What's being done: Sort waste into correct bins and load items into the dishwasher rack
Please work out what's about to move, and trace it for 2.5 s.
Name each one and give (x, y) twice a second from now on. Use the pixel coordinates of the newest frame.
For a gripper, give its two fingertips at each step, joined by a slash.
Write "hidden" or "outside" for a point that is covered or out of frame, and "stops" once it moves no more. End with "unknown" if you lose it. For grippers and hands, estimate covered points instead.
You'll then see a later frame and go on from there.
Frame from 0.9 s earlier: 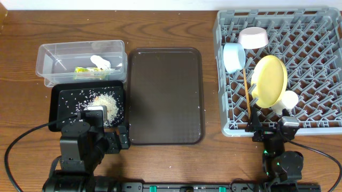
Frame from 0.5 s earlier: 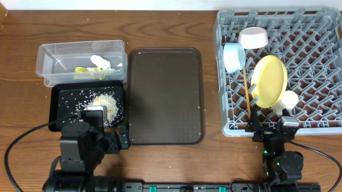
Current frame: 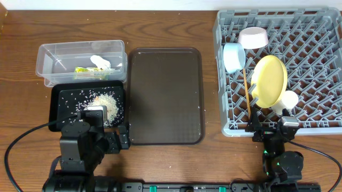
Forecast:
robot's left gripper: (99, 123)/(128, 123) (98, 123)/(128, 124) (98, 110)/(127, 111) stops

